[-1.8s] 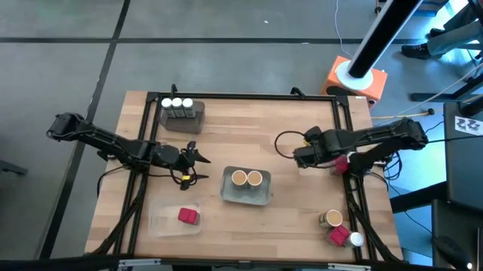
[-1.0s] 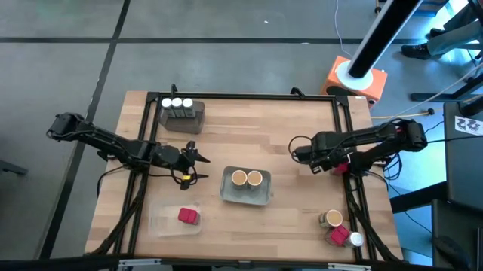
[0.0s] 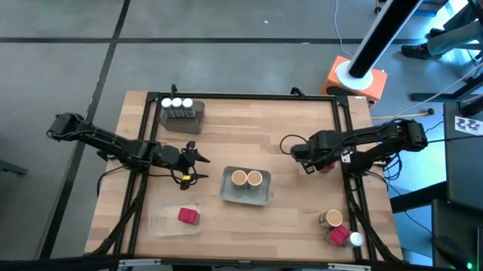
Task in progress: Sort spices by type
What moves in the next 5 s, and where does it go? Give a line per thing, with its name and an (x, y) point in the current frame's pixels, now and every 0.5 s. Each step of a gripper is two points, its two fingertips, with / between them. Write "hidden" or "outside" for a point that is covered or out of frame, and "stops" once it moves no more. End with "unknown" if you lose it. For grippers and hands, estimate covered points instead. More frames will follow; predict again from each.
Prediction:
spice jar with red lid: (325, 165) (312, 163) (312, 163) (312, 163) (312, 163) (312, 163) (312, 163) hidden hidden hidden hidden
robot's right gripper: (321, 165)/(328, 162) (308, 161)/(314, 158) (303, 149)/(309, 145) (304, 154)/(318, 149) (303, 155)/(319, 151) (306, 156)/(322, 152) (308, 157)/(324, 154) (307, 164)/(322, 161) (305, 166)/(313, 163) (288, 184)/(294, 178) (266, 206)/(268, 198)

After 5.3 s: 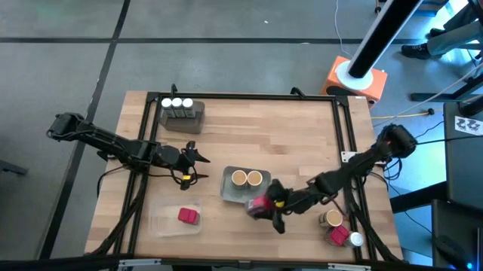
spice jar with red lid: (258, 205) (239, 223) (237, 220) stops
robot's left gripper: (210, 163)/(209, 176) (210, 163)/(209, 176) (210, 163)/(209, 176) (210, 163)/(209, 176) (210, 163)/(209, 176) (211, 173)/(208, 185) (220, 200)/(216, 214) (234, 215)/(230, 229) (237, 213)/(234, 227) stops
robot's right gripper: (254, 215)/(255, 206) (237, 230)/(237, 219) (235, 222)/(236, 213) (236, 224)/(238, 213) (233, 228)/(236, 214) (242, 227)/(244, 210) (246, 199)/(252, 181) (241, 171)/(253, 155) stops

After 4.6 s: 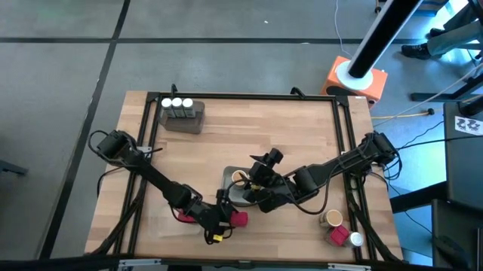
spice jar with red lid: (239, 219) (239, 219) (239, 218) (239, 219) (224, 216) (199, 211) (175, 210) (168, 209) stops
robot's left gripper: (238, 213)/(236, 227) (239, 211)/(237, 225) (238, 211)/(236, 225) (239, 213)/(238, 225) (235, 215)/(233, 226) (207, 203)/(205, 215) (172, 206)/(169, 217) (165, 203)/(163, 214) (169, 201)/(168, 212) (168, 200)/(167, 213) (168, 202)/(164, 215)

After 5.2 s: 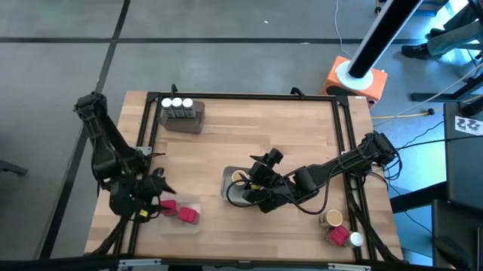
robot's left gripper: (177, 195)/(174, 209) (193, 175)/(192, 190) (195, 179)/(195, 193) stops
robot's right gripper: (240, 172)/(251, 156) (240, 183)/(248, 166) (280, 204)/(290, 189) (309, 218)/(324, 208) (318, 220)/(334, 211) (325, 220)/(341, 212) (327, 222)/(344, 214) (325, 222)/(341, 214) (326, 220)/(342, 212) (326, 220)/(342, 212) (320, 217)/(335, 209)

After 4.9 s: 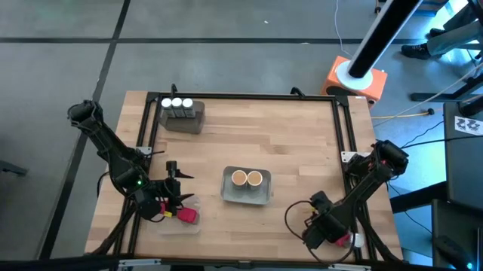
robot's right gripper: (322, 218)/(337, 210) (306, 215)/(321, 207) (307, 216)/(322, 208) (312, 221)/(327, 213) (309, 219)/(324, 210) (303, 213)/(317, 202) (309, 223)/(326, 211) (316, 226)/(334, 215) (313, 229)/(332, 218) (307, 231)/(323, 218) (308, 231)/(320, 221)

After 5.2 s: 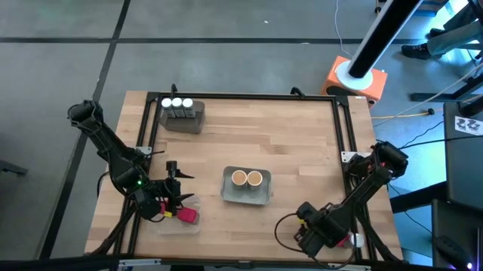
spice can with tan lid: hidden (283, 218) (257, 210) hidden hidden hidden hidden hidden (257, 191) stops
robot's right gripper: (306, 231)/(317, 221) (282, 224)/(292, 213) (257, 215)/(264, 201) (250, 205)/(256, 191) (257, 202)/(263, 187) (258, 202)/(264, 188) (258, 199)/(264, 186) (258, 201)/(266, 186) (266, 223)/(272, 205) (292, 237)/(301, 221) (323, 235)/(339, 224)

